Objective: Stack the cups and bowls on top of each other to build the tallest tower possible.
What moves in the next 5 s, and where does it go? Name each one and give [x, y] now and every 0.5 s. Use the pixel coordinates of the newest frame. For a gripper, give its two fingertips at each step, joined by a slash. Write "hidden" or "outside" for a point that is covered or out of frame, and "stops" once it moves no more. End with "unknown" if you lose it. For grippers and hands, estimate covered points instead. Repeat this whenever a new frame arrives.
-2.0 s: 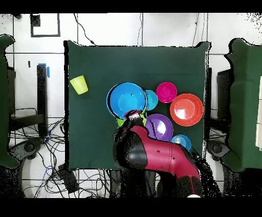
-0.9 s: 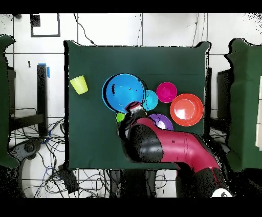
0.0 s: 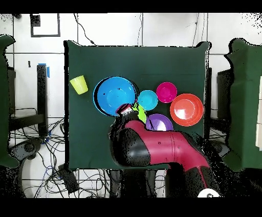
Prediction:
large blue bowl: [115, 96] [115, 98] [122, 98] [128, 97] [130, 99] [129, 102] [129, 102] [128, 104] [126, 106] [129, 106] [131, 108]
gripper: [132, 106]/[132, 106] [133, 106]/[133, 106] [139, 107]/[139, 107] [145, 106]/[145, 106] [145, 107]/[145, 107] [144, 109]/[144, 109] [145, 109]/[145, 109] [143, 110]/[143, 110] [142, 112]/[142, 112] [145, 112]/[145, 112] [146, 114]/[146, 114]

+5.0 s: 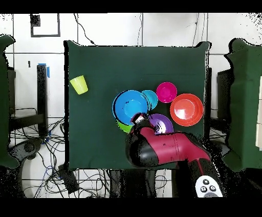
large blue bowl: [131, 108] [131, 109] [133, 110] [134, 109] [135, 105] [131, 103] [126, 102] stops
gripper: [146, 114]/[146, 114] [146, 116]/[146, 116] [147, 117]/[147, 117] [149, 116]/[149, 116] [150, 112]/[150, 112] [145, 110]/[145, 110] [140, 109]/[140, 109] [141, 110]/[141, 110] [143, 108]/[143, 108] [140, 108]/[140, 108] [140, 109]/[140, 109]

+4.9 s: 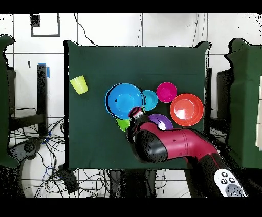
large blue bowl: [124, 101] [127, 101] [131, 102] [131, 103] [127, 106] [126, 108] [128, 108] [132, 109] [134, 110] [134, 113] [134, 113]
gripper: [140, 109]/[140, 109] [142, 109]/[142, 109] [146, 110]/[146, 110] [145, 111]/[145, 111] [141, 114]/[141, 114] [141, 115]/[141, 115] [141, 115]/[141, 115] [145, 116]/[145, 116] [149, 118]/[149, 118] [148, 120]/[148, 120] [148, 120]/[148, 120]

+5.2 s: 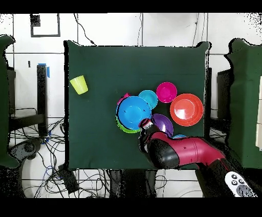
large blue bowl: [134, 113] [133, 114] [129, 116] [128, 116] [128, 117] [130, 119] stops
gripper: [148, 120]/[148, 120] [147, 121]/[147, 121] [143, 122]/[143, 122] [142, 123]/[142, 123] [142, 124]/[142, 124] [144, 125]/[144, 125] [145, 125]/[145, 125] [143, 123]/[148, 128] [144, 123]/[149, 128] [141, 123]/[146, 128] [127, 118]/[134, 122]

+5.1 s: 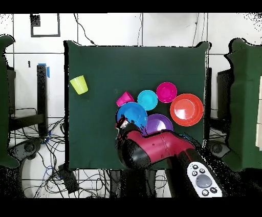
gripper: [125, 115]/[131, 119] [119, 105]/[126, 110] [111, 101]/[118, 106] [95, 100]/[103, 105] [90, 94]/[98, 99] [95, 94]/[102, 99] [99, 95]/[106, 100] [100, 93]/[106, 99] [99, 86]/[105, 92] [96, 82]/[102, 89] [92, 80]/[98, 87]

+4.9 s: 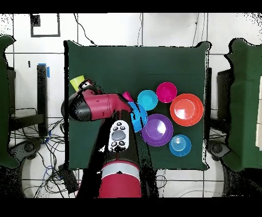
gripper: [94, 81]/[100, 87] [86, 80]/[92, 86] [87, 79]/[93, 85] [87, 72]/[93, 79] [83, 66]/[90, 73] [81, 63]/[88, 70] [79, 63]/[86, 70] [77, 62]/[84, 68] [79, 59]/[85, 66] [80, 60]/[86, 66] [82, 61]/[88, 68]

